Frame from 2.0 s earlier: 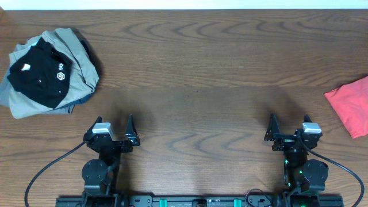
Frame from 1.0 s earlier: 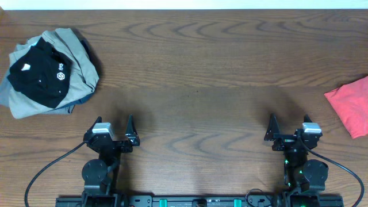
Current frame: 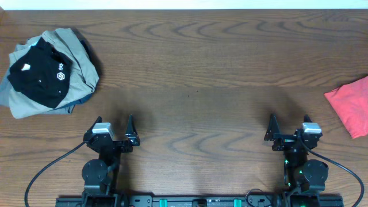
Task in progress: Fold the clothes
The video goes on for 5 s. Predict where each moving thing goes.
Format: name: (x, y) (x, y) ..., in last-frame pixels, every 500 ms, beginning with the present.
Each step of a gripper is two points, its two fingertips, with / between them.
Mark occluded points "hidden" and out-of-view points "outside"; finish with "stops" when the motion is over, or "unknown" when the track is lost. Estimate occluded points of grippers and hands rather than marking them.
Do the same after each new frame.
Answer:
black shirt with white logo: (41, 74) (41, 74) (41, 74) (41, 74) (41, 74) (41, 74) (41, 74) (41, 74) (41, 74) (42, 74) (74, 63)
robot's left gripper: (102, 117)/(131, 116) (102, 117)/(131, 116) (102, 117)/(131, 116) (102, 117)/(131, 116) (102, 117)/(131, 116) (102, 117)/(131, 116) (103, 120)/(132, 118) (97, 106)/(128, 102) (48, 75)/(79, 61) (45, 68)/(57, 59) (67, 43)/(67, 43)
robot's right gripper: (273, 114)/(304, 116) (273, 114)/(304, 116) (273, 114)/(304, 116) (273, 114)/(304, 116) (273, 114)/(304, 116) (273, 114)/(304, 116) (268, 116)/(298, 117) (268, 104)/(297, 107) (263, 100)/(292, 103) (263, 104)/(290, 106) (264, 99)/(289, 101)

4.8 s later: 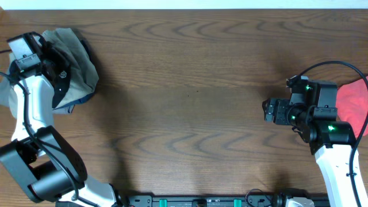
black shirt with white logo: (43, 74) (121, 46) (143, 88) (163, 120) (172, 120) (178, 119) (176, 116) (177, 116) (178, 119) (180, 121) (212, 104)
robot's left gripper: (56, 62)/(57, 61) (110, 19)/(111, 19) (133, 73)/(134, 72) (151, 70)/(152, 70) (172, 72)/(173, 72) (173, 72)/(174, 73) (169, 64)/(169, 64) (178, 68)/(179, 69) (179, 69)/(180, 69) (179, 69)/(181, 69) (161, 71)/(178, 75)
robot's right gripper: (264, 103)/(289, 104) (267, 100)/(294, 103) (270, 99)/(300, 104) (245, 99)/(269, 93) (212, 100)/(223, 85) (205, 98)/(215, 87) (200, 105)/(207, 97) (193, 102)/(200, 93) (193, 95)/(201, 87) (191, 93)/(191, 93) (234, 47)/(234, 47)

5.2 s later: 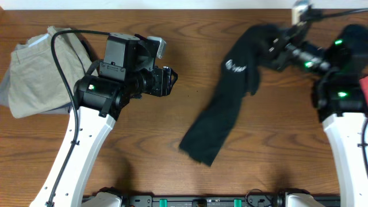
black shirt with white logo: (233, 92) (306, 52) (292, 73) (248, 82) (228, 97) (224, 98) (223, 98) (214, 91) (202, 81) (190, 72) (176, 75)
robot's left gripper: (160, 72)/(177, 76) (160, 73)/(176, 77) (160, 74)/(176, 78) (159, 78)/(176, 82) (155, 87)/(172, 91) (156, 91)/(173, 95) (158, 101)/(175, 102) (165, 97)/(181, 97) (188, 85)/(189, 85) (151, 45)/(152, 45) (152, 43)/(152, 43)
robot's right gripper: (256, 26)/(256, 26) (338, 12)/(338, 12) (298, 36)/(298, 36) (233, 51)/(233, 51) (225, 54)/(240, 51) (247, 75)/(269, 74) (264, 80)/(289, 81) (267, 82)/(291, 83) (264, 82)/(287, 83) (240, 88)/(259, 83) (186, 103)/(200, 92)

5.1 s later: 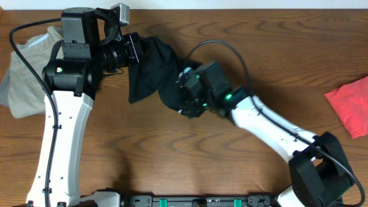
black shirt with white logo: (174, 75) (174, 74) (174, 73) (173, 74) (172, 76) (171, 75) (171, 75) (171, 75) (191, 76) (216, 77) (244, 63)
robot's left gripper: (152, 42)/(152, 42) (152, 39)/(152, 39) (150, 39)/(151, 39) (147, 44)/(148, 44) (145, 49)/(146, 48) (145, 44)/(145, 44) (145, 45)/(145, 45) (145, 45)/(145, 45) (145, 52)/(146, 52) (176, 60)/(176, 60) (182, 20)/(183, 20)
robot's right gripper: (177, 105)/(190, 94) (167, 96)/(178, 91) (172, 94)/(172, 94) (208, 84)/(208, 84) (243, 74)/(253, 71) (172, 96)/(186, 87) (162, 92)/(168, 90) (168, 82)/(168, 82) (223, 67)/(223, 67) (284, 53)/(284, 53) (306, 36)/(306, 36)

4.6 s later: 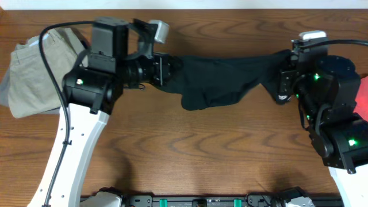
black shirt with white logo: (221, 78) (250, 59) (279, 40) (240, 72) (214, 92) (210, 100) (210, 100) (210, 100) (203, 94) (199, 92) (198, 92)
robot's left gripper: (182, 62)/(183, 62) (188, 6)/(189, 6) outside (160, 44)/(160, 44) (107, 47)/(132, 44) (129, 92)/(156, 87) (156, 113)/(180, 109) (167, 119)/(180, 117) (140, 82)/(141, 82) (117, 106)/(142, 95) (144, 130)/(164, 122)
robot's right gripper: (291, 54)/(291, 54) (317, 25)/(317, 25) outside (270, 80)/(270, 80) (203, 126)/(212, 120) (230, 105)/(253, 100) (260, 99)/(284, 99) (262, 98)/(285, 99) stops

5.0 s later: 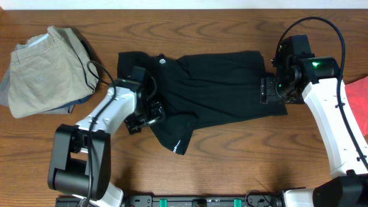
black shirt with white logo: (198, 92) (194, 96) (190, 99) (187, 101) (185, 102) (193, 94) (203, 82) (213, 78) (212, 16) (211, 32) (217, 76)
robot's left gripper: (143, 130)/(163, 121) (158, 132)/(159, 131) (124, 136)/(124, 136) (127, 137)/(127, 136) (127, 137)/(127, 136) (123, 110)/(124, 109) (105, 69)/(106, 69) (105, 24)/(105, 24) outside (130, 46)/(131, 46) (149, 133)/(149, 133)
robot's right gripper: (261, 96)/(285, 97) (262, 95)/(286, 96) (267, 105)/(290, 111) (251, 132)/(268, 140) (256, 130)/(256, 130) (267, 92)/(267, 92) (320, 61)/(320, 61) (343, 32)/(343, 32) outside (330, 43)/(330, 43) (304, 119)/(304, 119)

